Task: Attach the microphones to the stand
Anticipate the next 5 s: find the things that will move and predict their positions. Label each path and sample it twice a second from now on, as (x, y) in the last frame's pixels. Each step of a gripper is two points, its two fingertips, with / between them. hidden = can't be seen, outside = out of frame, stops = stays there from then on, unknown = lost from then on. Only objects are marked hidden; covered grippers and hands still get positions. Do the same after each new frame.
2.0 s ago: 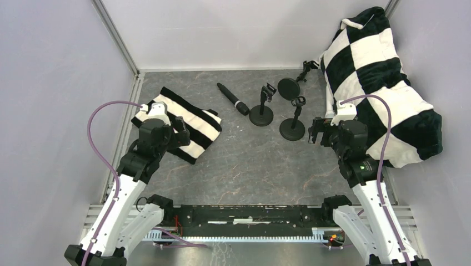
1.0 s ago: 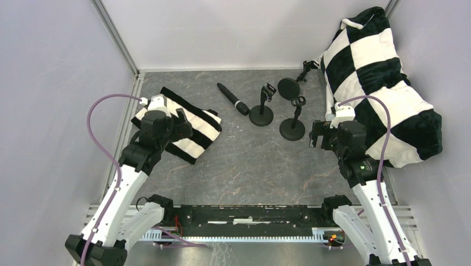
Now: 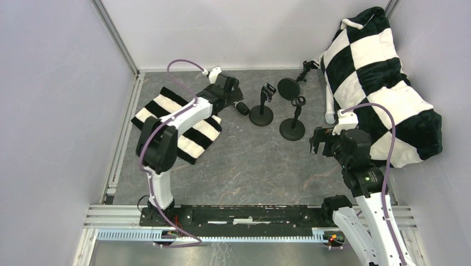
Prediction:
black handheld microphone: (233, 99) (233, 99) (233, 100) (232, 102) (222, 92) (208, 89) (210, 93) (205, 94) (205, 95) (205, 96) (206, 102)
robot's left gripper: (221, 103)/(238, 96) (228, 103)/(244, 96) (226, 107)/(240, 102) (228, 107)/(234, 105) (219, 95)/(227, 93) (208, 99)/(215, 98) (211, 103)/(217, 103) (208, 104)/(213, 105) (208, 106)/(213, 107) (209, 107)/(214, 108) (205, 108)/(215, 110)
robot's right gripper: (311, 138)/(334, 137) (311, 141)/(333, 139) (310, 142)/(332, 141) (310, 142)/(332, 141) (309, 138)/(332, 136) (290, 136)/(306, 130) (260, 141)/(270, 131) (219, 140)/(230, 127) (202, 131)/(213, 119) (197, 128)/(204, 120) (201, 129)/(208, 119)

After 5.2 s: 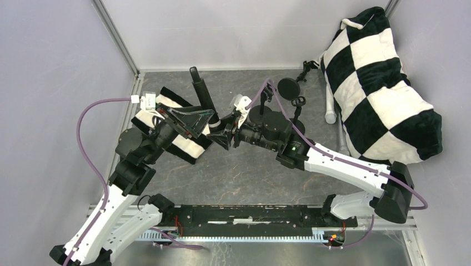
black handheld microphone: (207, 105) (209, 115) (212, 118) (215, 121) (218, 121) (221, 120) (243, 130) (250, 134) (254, 134) stops
robot's left gripper: (203, 106)/(213, 109) (204, 107)/(213, 110) (208, 109)/(212, 110) (210, 110)/(214, 111) (210, 111)/(214, 112) (206, 111)/(217, 115) (202, 105)/(215, 111) (212, 120)/(228, 128) (232, 132)/(248, 146) (233, 134)/(247, 146) (238, 139)/(248, 149)
robot's right gripper: (208, 134)/(214, 122) (217, 141)/(222, 128) (223, 143)/(228, 130) (222, 140)/(232, 116) (215, 131)/(221, 118) (223, 126)/(227, 117) (246, 134)/(249, 125) (252, 131)/(252, 125) (252, 133)/(252, 128) stops

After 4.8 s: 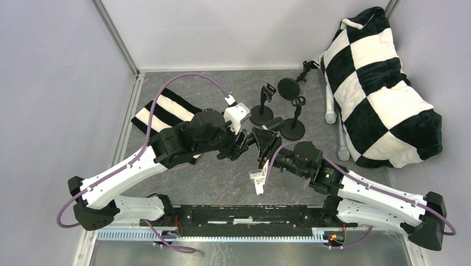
black handheld microphone: (255, 134) (255, 134) (252, 130) (245, 126) (245, 121) (248, 120) (250, 122) (250, 124) (253, 124) (267, 127) (297, 137)
robot's left gripper: (237, 137)/(248, 148) (241, 144)/(247, 150) (237, 140)/(243, 146) (231, 138)/(237, 144) (231, 135)/(237, 140) (234, 134)/(240, 139) (238, 137)/(244, 142) (239, 137)/(245, 143) (239, 138)/(245, 143) (230, 132)/(247, 146) (228, 127)/(248, 137)
robot's right gripper: (253, 134)/(252, 129) (252, 134)/(251, 129) (256, 137)/(258, 126) (267, 130)/(281, 116) (261, 127)/(273, 122) (250, 125)/(256, 126) (241, 122)/(245, 124) (239, 120)/(242, 122) (239, 119)/(241, 120) (258, 116)/(260, 117) (288, 129)/(296, 130)

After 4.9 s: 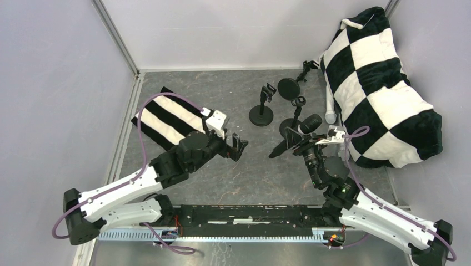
black handheld microphone: (296, 136) (301, 146) stops
black round-base microphone stand: (263, 107) (263, 107) (263, 107) (263, 107) (260, 109) (258, 111) (252, 123) (249, 142) stops
robot's left gripper: (227, 130)/(247, 140) (237, 115)/(254, 123) (249, 103)/(264, 114) (254, 87)/(267, 97) (263, 86)/(271, 93) (266, 90)/(270, 93) (253, 104)/(257, 107) (250, 125)/(254, 128) (248, 128)/(254, 133) (247, 128)/(258, 135) (247, 125)/(256, 130)
robot's right gripper: (287, 127)/(293, 128) (290, 140)/(298, 139) (288, 143)/(296, 140) stops

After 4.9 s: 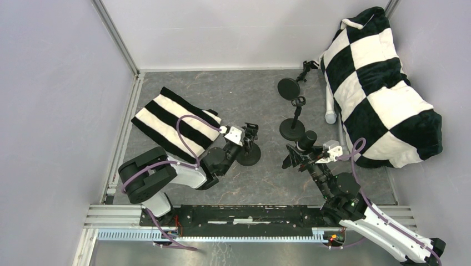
black handheld microphone: (300, 149) (301, 149) (301, 149) (300, 148) (300, 149) (300, 152) (297, 153) (293, 154) (288, 153) (284, 153) (281, 153)
black round-base microphone stand: (249, 146) (249, 146) (250, 150) (253, 158) (256, 162) (259, 165) (261, 166) stops
robot's left gripper: (246, 126)/(256, 131) (250, 126)/(255, 128) (254, 130)/(258, 133) (262, 140)/(265, 145) (262, 145)/(265, 149) (269, 150)/(271, 154) stops
robot's right gripper: (287, 144)/(294, 140) (287, 144)/(294, 141) (289, 143)/(296, 139) (285, 143)/(292, 138) (282, 143)/(289, 136) (284, 148)/(291, 139) (283, 154)/(289, 144) (277, 153)/(283, 142) (272, 151)/(278, 141) (269, 151)/(274, 142) (267, 151)/(274, 142)

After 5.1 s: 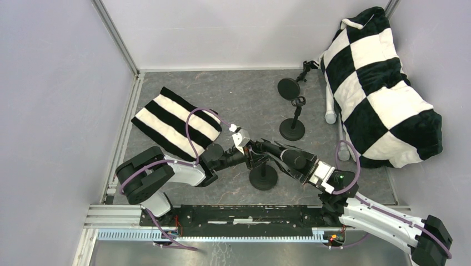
black handheld microphone: (280, 153) (279, 153) (277, 152) (277, 150) (277, 149) (277, 149) (276, 146) (274, 143) (272, 142) (275, 145) (274, 148)
robot's right gripper: (268, 151)/(274, 142) (267, 151)/(273, 142) (266, 149)/(272, 140) (265, 147)/(271, 138) (265, 147)/(271, 138) (264, 146)/(270, 137) (261, 144)/(267, 135) (259, 143)/(264, 134) (257, 142)/(263, 133) (260, 144)/(266, 135) (261, 155)/(268, 142)

